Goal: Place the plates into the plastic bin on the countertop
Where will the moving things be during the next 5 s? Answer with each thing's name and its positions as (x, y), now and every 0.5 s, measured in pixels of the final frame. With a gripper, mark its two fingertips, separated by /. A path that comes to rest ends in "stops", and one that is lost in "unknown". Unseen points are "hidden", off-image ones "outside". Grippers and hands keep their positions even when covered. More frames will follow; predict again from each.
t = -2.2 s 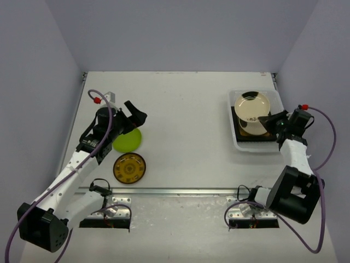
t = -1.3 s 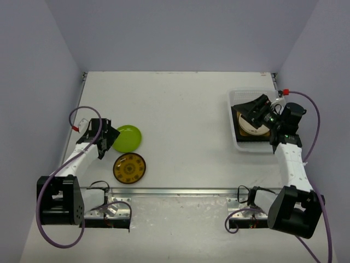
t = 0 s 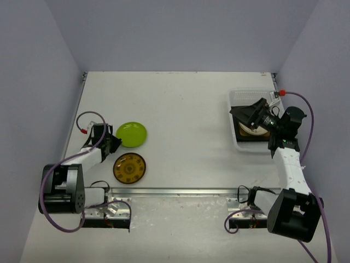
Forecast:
lime green plate: (131, 135) (166, 123) (185, 128) (221, 124) (256, 122) (254, 119) stops
yellow patterned plate with brown rim: (130, 168) (130, 168) (130, 168) (130, 168) (130, 168) (130, 168) (130, 168) (130, 167) (135, 159) (141, 151) (142, 150)
robot's left gripper: (120, 142)/(120, 142) (154, 126)/(154, 126) (161, 131)/(162, 131) (133, 130)/(148, 123) (121, 148)/(138, 140) (112, 159)/(128, 147) (108, 171)/(125, 159) (113, 172)/(130, 163) (126, 159)/(142, 150) (124, 143)/(141, 135) (118, 163)/(134, 154)
robot's right gripper: (231, 111)/(234, 116) (191, 116)/(200, 118) (186, 126)/(186, 126) (262, 117)/(262, 117) (266, 114)/(273, 130) (224, 112)/(236, 119) (200, 123)/(212, 124) stops

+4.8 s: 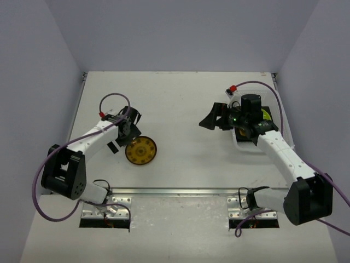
yellow patterned plate with brown rim: (141, 150) (142, 149) (146, 144) (154, 142) (165, 143) (172, 139) (231, 110) (261, 120) (255, 119) stops
robot's left gripper: (118, 150)/(134, 140) (124, 158)/(137, 151) (132, 152)/(132, 152) (137, 151)/(137, 151) (149, 143)/(149, 143) (157, 139)/(157, 139) (134, 127)/(150, 122) (122, 127)/(141, 127) (115, 128)/(134, 126) (102, 125)/(123, 120) (96, 116)/(117, 111)
robot's right gripper: (200, 124)/(213, 124) (199, 125)/(211, 125) (199, 125)/(211, 125) (197, 126)/(207, 125) (190, 131)/(199, 131) (184, 138)/(184, 138) (226, 118)/(226, 118) (268, 125)/(269, 130) (256, 111)/(264, 125) (252, 119)/(268, 129) (246, 125)/(267, 126)

